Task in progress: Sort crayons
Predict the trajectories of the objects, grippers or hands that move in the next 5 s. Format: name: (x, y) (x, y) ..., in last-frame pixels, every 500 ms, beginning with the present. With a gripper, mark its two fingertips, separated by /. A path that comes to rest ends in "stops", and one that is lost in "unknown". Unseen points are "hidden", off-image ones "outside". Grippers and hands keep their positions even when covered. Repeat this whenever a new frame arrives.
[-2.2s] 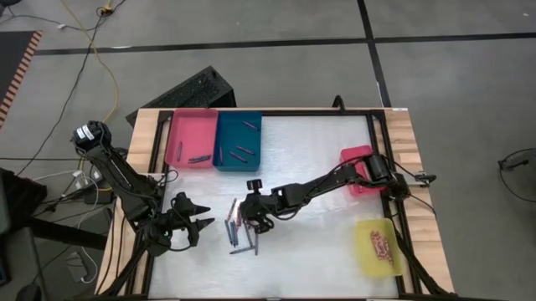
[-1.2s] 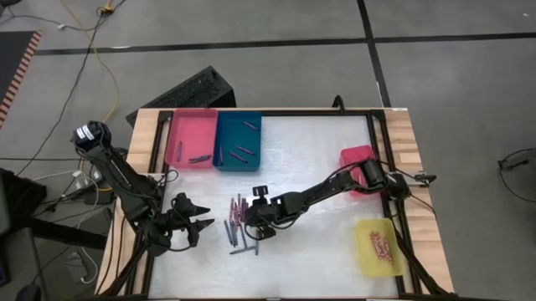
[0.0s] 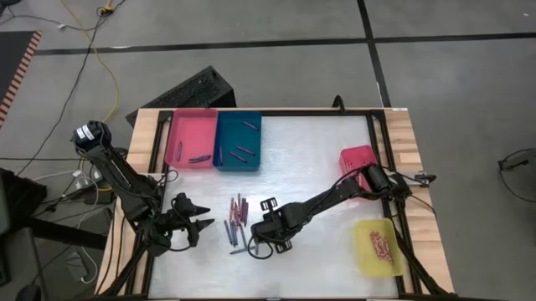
robot's left gripper: (212, 211)/(215, 220) (212, 211)/(215, 220) (212, 211)/(215, 220) (212, 211)/(215, 220) (212, 211)/(215, 220) (212, 211)/(215, 220) (214, 213)/(217, 222) (215, 220)/(219, 229) (204, 212)/(204, 223) (197, 214)/(195, 226) (195, 212)/(194, 224)
robot's right gripper: (270, 230)/(268, 223) (272, 227)/(270, 221) (271, 226)/(271, 226) (276, 227)/(276, 227) (304, 226)/(304, 225) (326, 232)/(326, 232) (345, 253)/(345, 253) (352, 257)/(352, 256) (377, 251)/(377, 251) (386, 243)/(386, 243) (381, 237)/(384, 237)

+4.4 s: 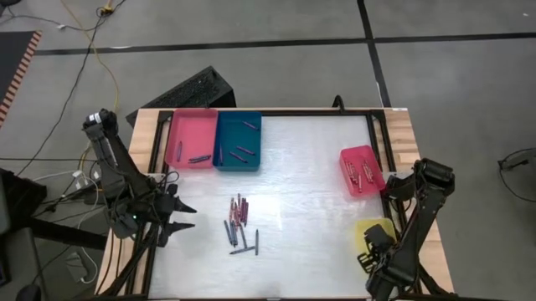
robot's left gripper: (197, 213)/(196, 225) (195, 211)/(194, 223) (192, 209)/(189, 221) (187, 206)/(184, 218) (185, 201)/(181, 212) (183, 203)/(177, 214) (172, 224)/(161, 235) (170, 234)/(158, 244) (170, 233)/(160, 244) (177, 229)/(168, 240) (178, 229)/(169, 240)
robot's right gripper: (387, 244)/(387, 244) (382, 238)/(384, 237) (380, 238)/(385, 236) (369, 238)/(373, 235) (321, 225)/(325, 221) (301, 219)/(304, 215) (280, 219)/(283, 214) (255, 237)/(256, 232) (256, 244)/(254, 238) (254, 239)/(251, 235) (254, 238)/(251, 234)

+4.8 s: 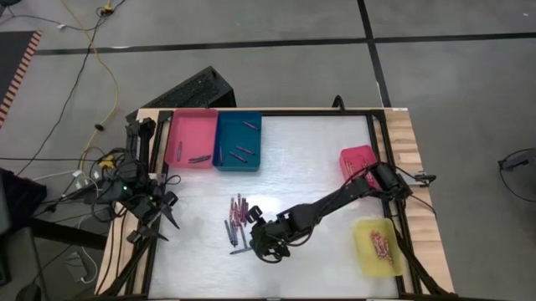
robot's left gripper: (178, 229)/(169, 240) (178, 229)/(169, 240) (178, 230)/(169, 241) (178, 230)/(168, 241) (174, 224)/(163, 235) (182, 208)/(176, 220) (191, 186)/(188, 198) (192, 171)/(193, 179) (192, 169)/(193, 177) (194, 188)/(193, 201) (206, 221)/(203, 235)
robot's right gripper: (254, 238)/(251, 234) (257, 239)/(254, 235) (258, 237)/(255, 235) (265, 237)/(261, 234) (248, 245)/(246, 241) (244, 283)/(243, 276) outside/(258, 294) (262, 299)/(261, 293) (263, 299)/(262, 292) (266, 295)/(265, 288) (277, 265)/(278, 258)

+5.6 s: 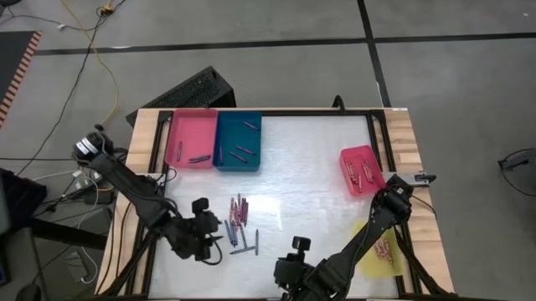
robot's left gripper: (223, 223)/(224, 235) (220, 229)/(216, 240) (228, 227)/(221, 237) (231, 225)/(224, 234) (229, 227)/(224, 233) (230, 225)/(226, 230) (230, 225)/(226, 230) (227, 225)/(223, 230) (225, 227)/(224, 228) (231, 223)/(231, 223) (226, 228)/(226, 228)
robot's right gripper: (278, 265)/(279, 259) (278, 266)/(280, 260) (278, 265)/(279, 259) (278, 266)/(279, 260) (278, 266)/(279, 260) (278, 266)/(279, 260) (278, 267)/(279, 261) (278, 269)/(280, 263) (278, 269)/(279, 263) (269, 257)/(271, 252) (257, 229)/(261, 224)

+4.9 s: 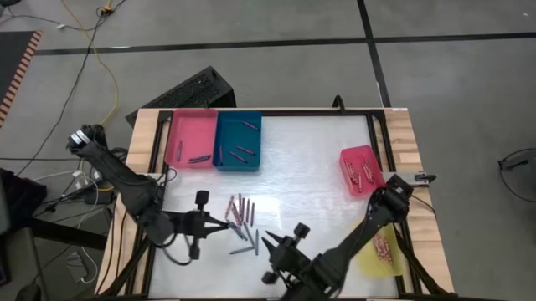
blue crayon: (229, 226) (219, 229) (203, 217) (197, 210) (198, 208) (199, 207) (201, 206) (201, 205) (199, 205) (200, 197) (206, 164)
robot's left gripper: (229, 225)/(229, 225) (219, 228)/(219, 228) (198, 213)/(198, 213) (193, 211)/(193, 211) (196, 207)/(196, 207) (198, 207)/(198, 207) (201, 204)/(201, 204) (202, 205)/(202, 205) (202, 202)/(202, 204) (196, 187)/(196, 200) (193, 192)/(192, 205)
robot's right gripper: (263, 237)/(266, 232) (226, 233)/(227, 227) (205, 217)/(205, 210) (198, 208)/(198, 203) (199, 217)/(199, 211) (198, 211)/(199, 197) (194, 215)/(195, 199) (195, 212)/(195, 203) (196, 206)/(196, 206) (197, 200)/(197, 199) (205, 164)/(206, 164)

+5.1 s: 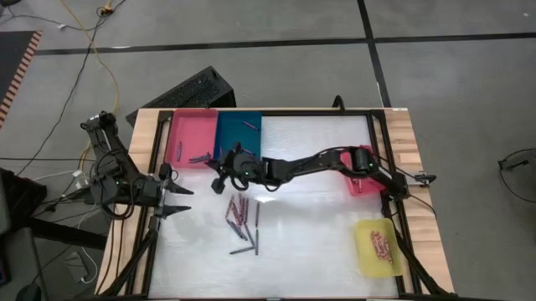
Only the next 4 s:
blue crayon: (208, 157) (204, 154) (204, 152) (204, 149) (204, 146) (207, 144) (211, 143) stops
robot's left gripper: (193, 194)/(191, 207) (193, 194)/(191, 207) (193, 197)/(191, 210) (194, 199)/(191, 211) (208, 219)/(205, 232) (231, 243)/(228, 255) (241, 249)/(240, 261) (237, 245)/(236, 254) (235, 249)/(235, 252)
robot's right gripper: (207, 162)/(207, 161) (204, 151)/(205, 150) (203, 151)/(204, 150) (204, 155)/(207, 151) (233, 134)/(236, 126) (265, 170)/(265, 160) (254, 194)/(254, 184) (252, 197)/(252, 187) (253, 198)/(252, 188)

